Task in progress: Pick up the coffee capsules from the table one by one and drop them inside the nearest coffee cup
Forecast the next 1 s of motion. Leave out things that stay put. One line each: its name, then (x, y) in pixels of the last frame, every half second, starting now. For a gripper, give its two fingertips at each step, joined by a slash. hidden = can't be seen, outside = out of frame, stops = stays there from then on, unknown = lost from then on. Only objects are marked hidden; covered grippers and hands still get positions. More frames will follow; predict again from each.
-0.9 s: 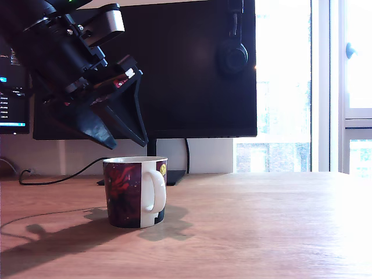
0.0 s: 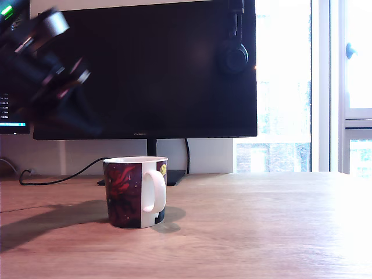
gripper: (100, 133)/(100, 132) (22, 164)/(22, 163) outside

